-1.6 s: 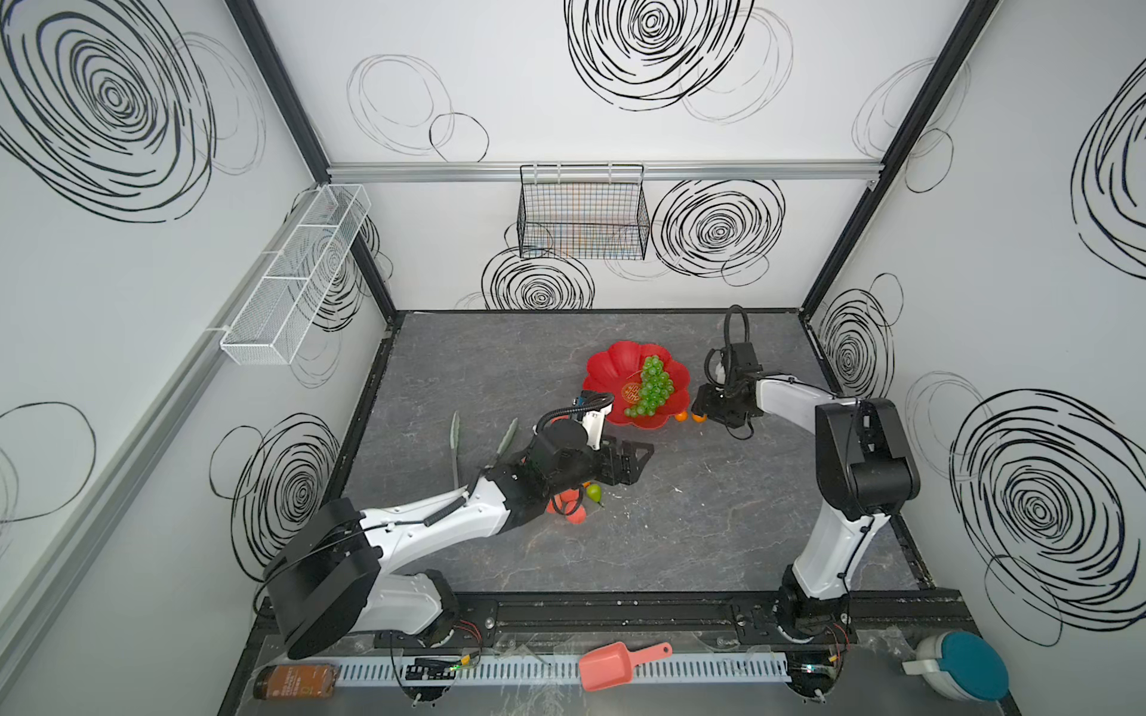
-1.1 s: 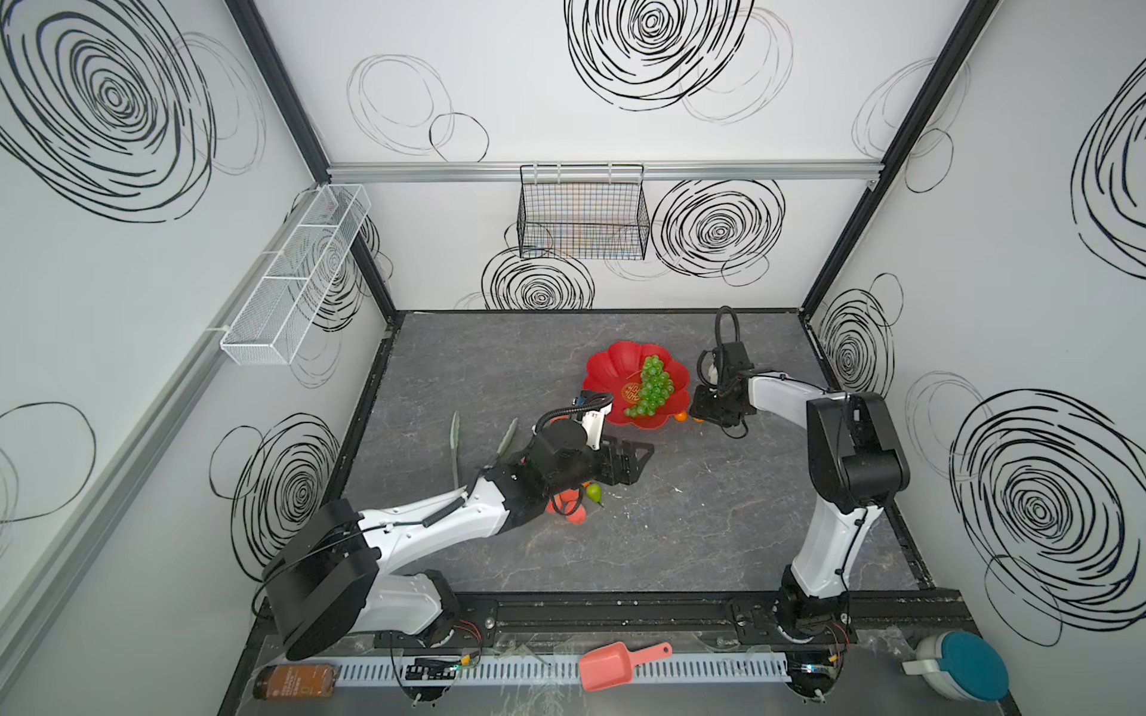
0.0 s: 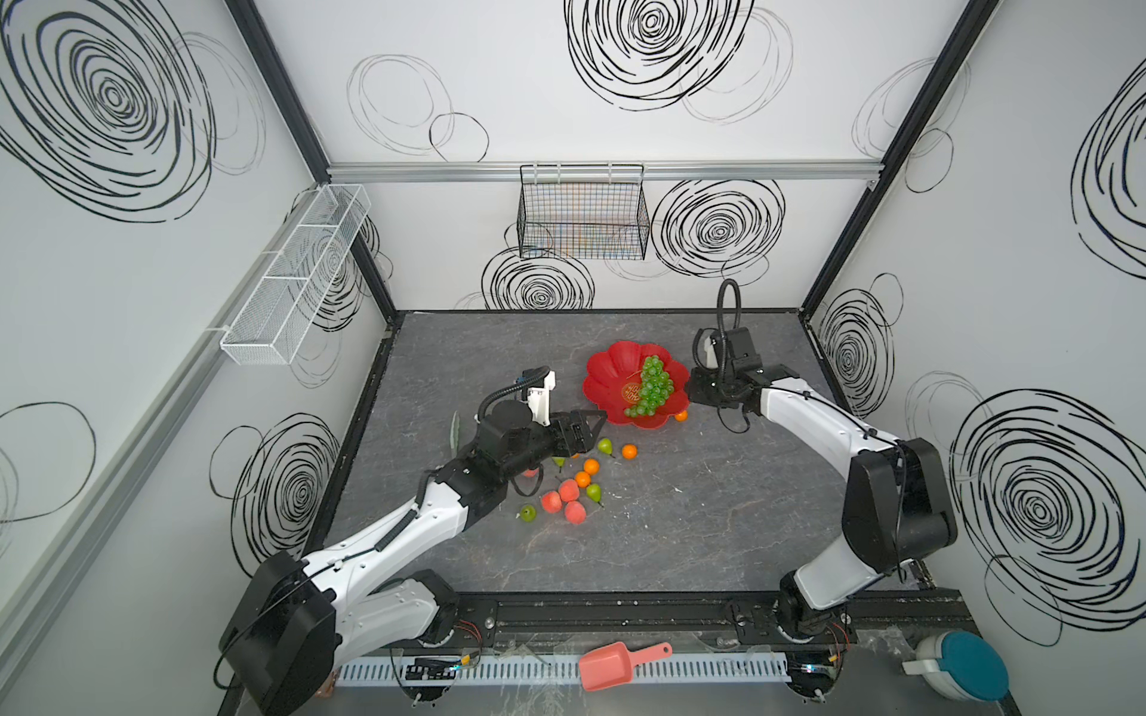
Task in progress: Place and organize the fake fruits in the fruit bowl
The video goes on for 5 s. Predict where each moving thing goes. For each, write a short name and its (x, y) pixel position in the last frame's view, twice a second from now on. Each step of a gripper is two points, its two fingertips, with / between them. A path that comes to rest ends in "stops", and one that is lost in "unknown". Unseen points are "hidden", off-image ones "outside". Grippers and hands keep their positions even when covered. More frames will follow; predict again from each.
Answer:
left gripper: (607, 413)/(593, 446) (594, 411)/(581, 442) (581, 409)/(569, 439) (586, 416)/(575, 445) (620, 437)/(605, 467) (637, 442)/(623, 471) (652, 445)/(637, 474) (650, 444)/(636, 473) (650, 443)/(636, 473) (650, 442)/(636, 473) (643, 436)/(629, 466)
right gripper: (686, 390)/(695, 399) (657, 394)/(666, 402) (628, 397)/(638, 405) (632, 397)/(642, 405) (686, 392)/(695, 401) (685, 404)/(692, 415) (682, 413)/(688, 425) (673, 409)/(680, 421) stops

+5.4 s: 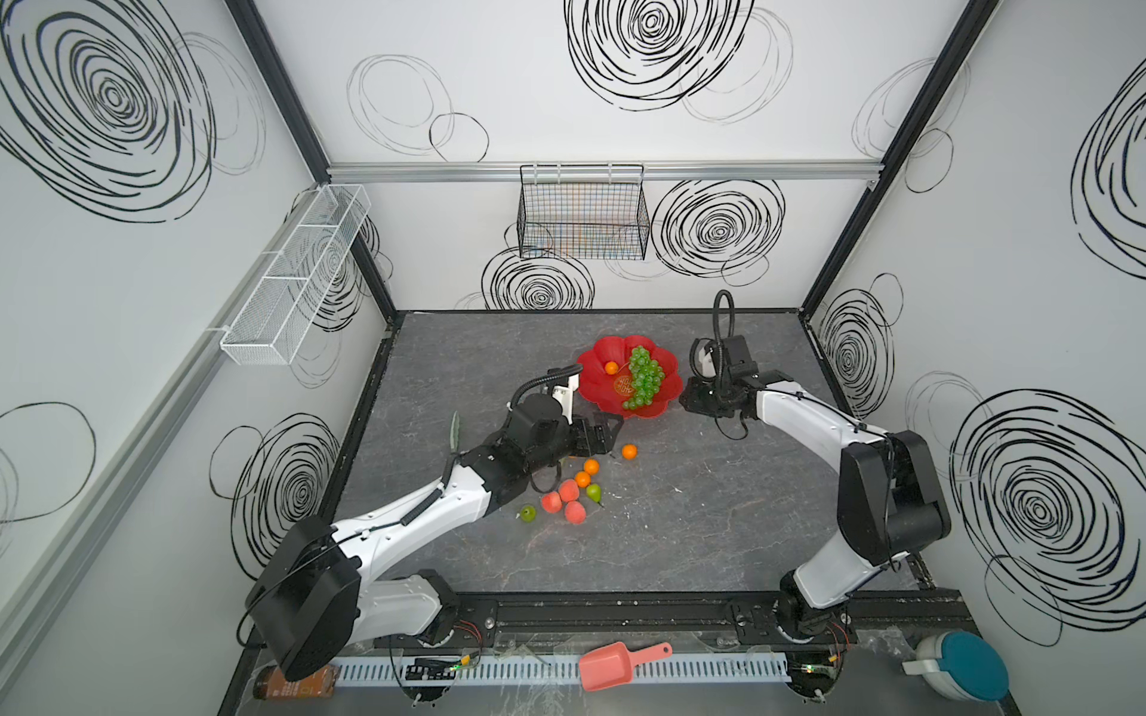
left gripper: (623, 419)/(611, 449) (589, 394)/(578, 422) (578, 385)/(569, 410) (583, 380)/(574, 407) (582, 381)/(573, 407) (580, 392)/(570, 420) (580, 417)/(568, 449) (596, 447)/(582, 480) stops
right gripper: (679, 401)/(688, 410) (632, 390)/(641, 399) (620, 385)/(628, 392) (612, 376)/(624, 382) (611, 372)/(624, 376) (612, 380)/(625, 384) (615, 403)/(627, 410) (620, 434)/(630, 444) (619, 450)/(629, 460) stops

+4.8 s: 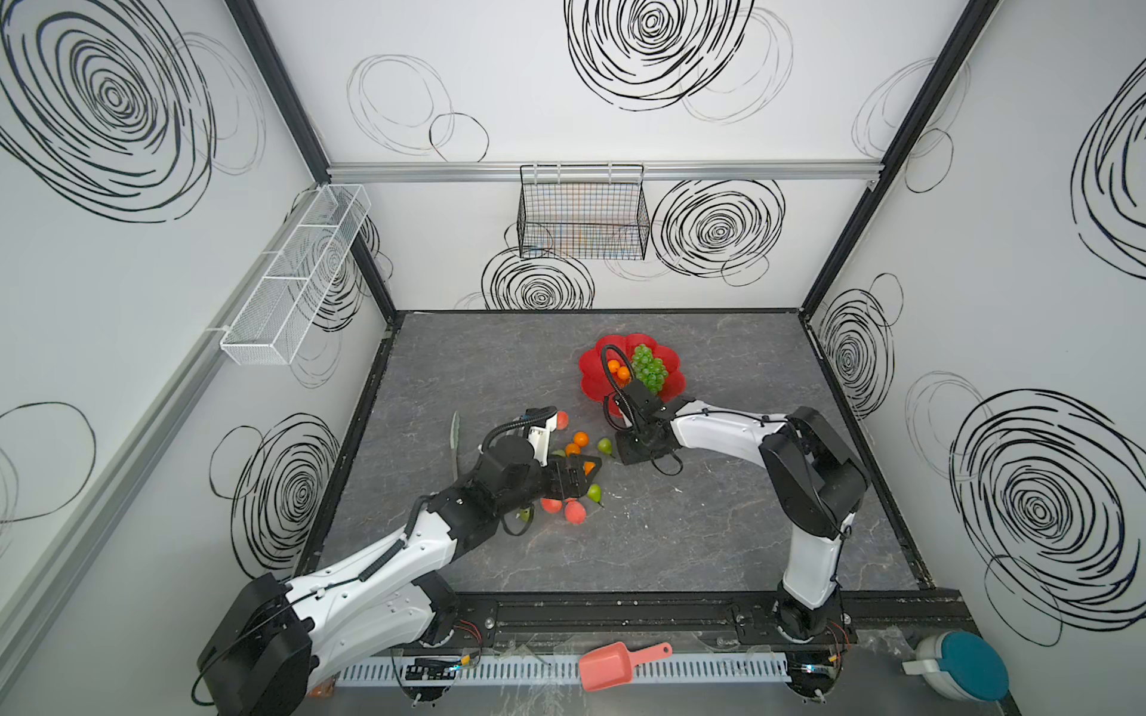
left gripper: (600, 458)/(585, 490) (596, 449)/(582, 480) (593, 439)/(579, 469) (595, 412)/(582, 439) (594, 397)/(584, 421) (593, 396)/(584, 421) (591, 397)/(582, 422) (587, 397)/(577, 424) (576, 418)/(565, 448) (570, 453)/(558, 484) (575, 471)/(563, 501)
right gripper: (618, 453)/(627, 462) (631, 435)/(640, 443) (642, 417)/(651, 424) (631, 388)/(640, 397) (615, 383)/(626, 392) (609, 383)/(620, 390) (609, 379)/(621, 387) (609, 379)/(622, 386) (600, 397)/(614, 404) (585, 434)/(599, 441) (577, 461)/(593, 467)

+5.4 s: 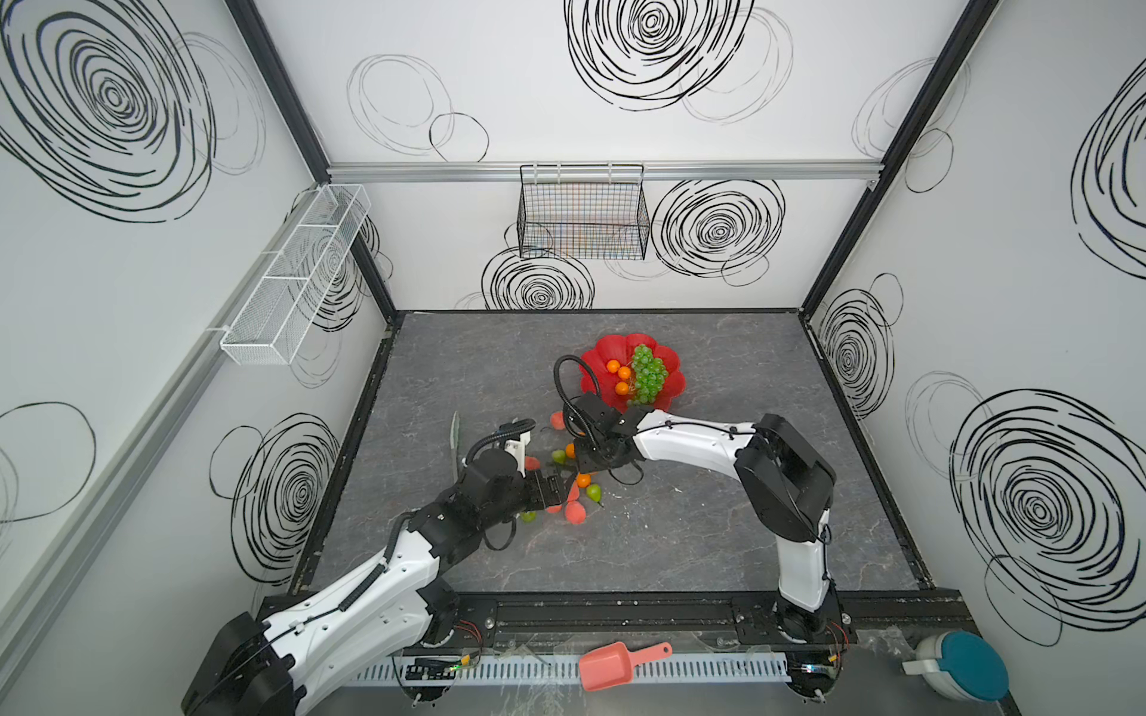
small orange: (591, 467) hidden hidden hidden hidden hidden hidden hidden hidden (611, 378) (605, 376)
left gripper: (577, 471)/(564, 501) (577, 471)/(564, 501) (577, 471)/(564, 501) (577, 469)/(565, 500) (584, 457)/(572, 489) (585, 436)/(574, 466) (585, 412)/(575, 441) (585, 388)/(577, 415) (584, 388)/(575, 415) (584, 388)/(575, 415) (576, 403)/(566, 432)
right gripper: (578, 465)/(593, 473) (580, 467)/(593, 473) (581, 470)/(593, 475) (584, 468)/(595, 474) (600, 449)/(611, 456) (603, 427)/(614, 434) (602, 404)/(613, 410) (602, 381)/(612, 387) (598, 378)/(611, 385) (602, 372)/(616, 376) (598, 386)/(611, 391)

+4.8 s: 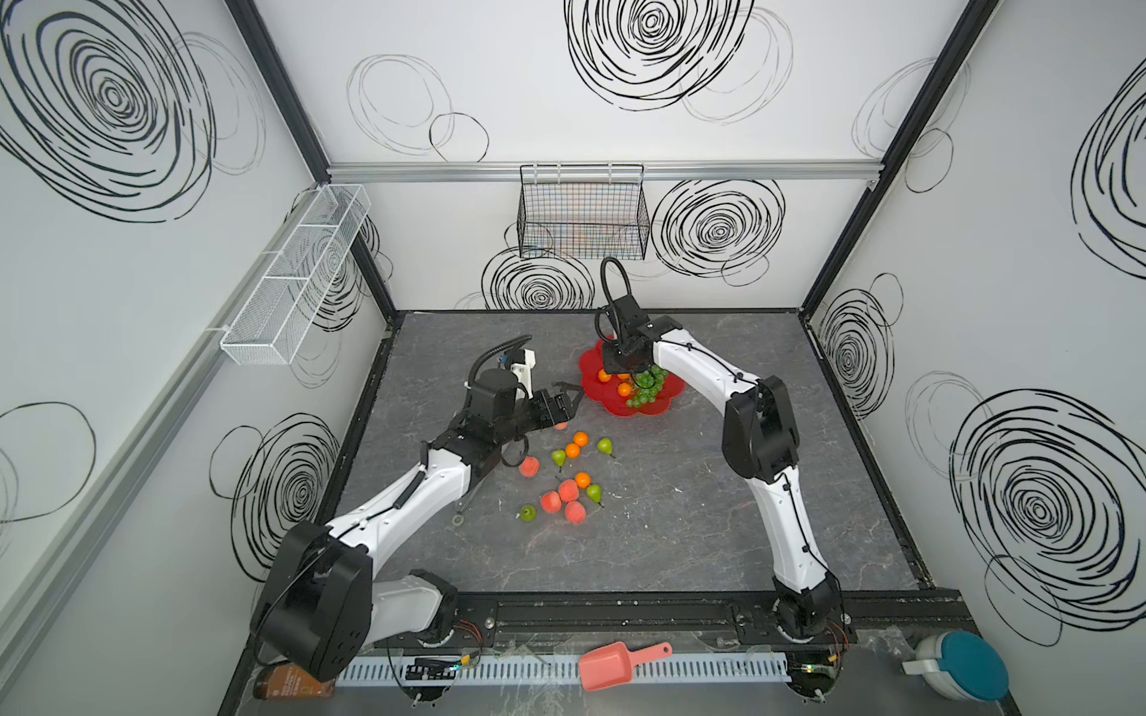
left gripper: (582, 388)/(573, 417) (568, 424)/(555, 455) (569, 457)/(555, 488) (569, 483)/(555, 516) (566, 483)/(553, 516) (566, 483)/(553, 516) (566, 483)/(553, 516) (557, 469)/(546, 501) (559, 448)/(548, 480) (575, 421)/(564, 451) (583, 406)/(572, 434)
right gripper: (603, 369)/(618, 372) (589, 412)/(602, 419) (579, 447)/(593, 456) (571, 477)/(585, 486) (572, 479)/(585, 488) (574, 481)/(585, 490) (575, 483)/(585, 490) (577, 474)/(588, 482) (601, 439)/(612, 447) (618, 401)/(629, 408) (612, 387)/(624, 394)

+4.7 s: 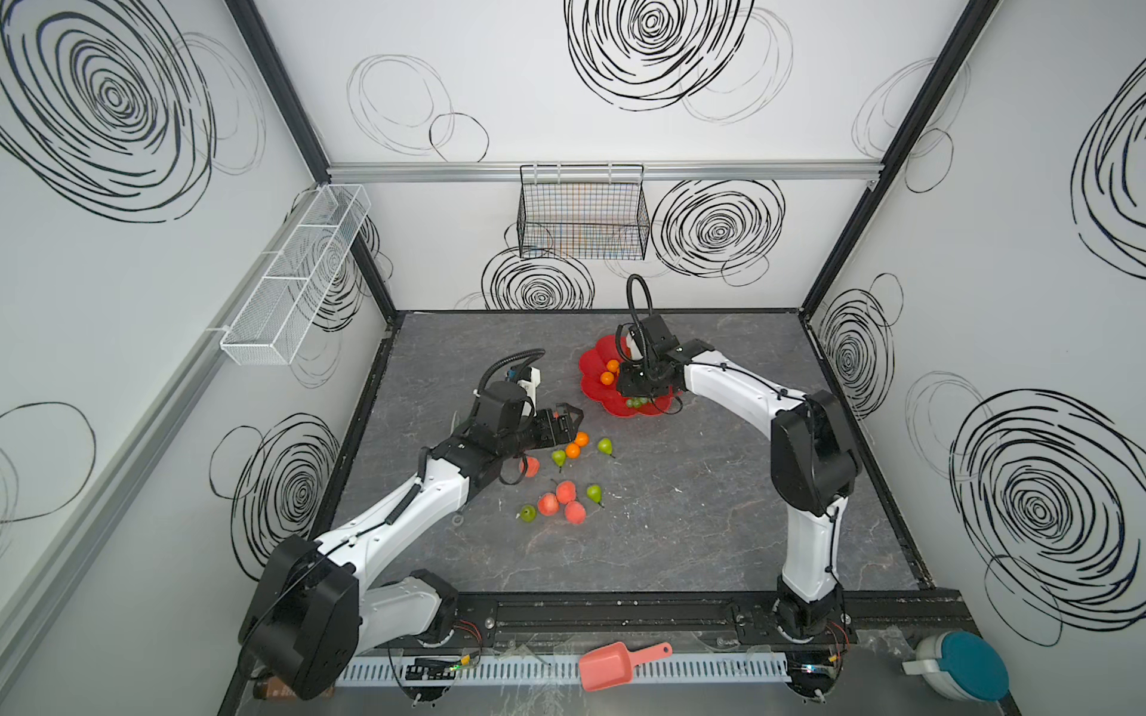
left gripper: (584, 410)/(573, 439) (582, 403)/(572, 431) (580, 397)/(571, 424) (580, 394)/(571, 423) (567, 419)/(558, 449) (550, 451)/(541, 482) stops
right gripper: (620, 388)/(630, 396) (608, 386)/(619, 394) (598, 384)/(611, 391) (598, 380)/(612, 386) (585, 404)/(599, 410) (569, 435)/(582, 442) (564, 444)/(578, 452) (561, 451)/(574, 460) stops

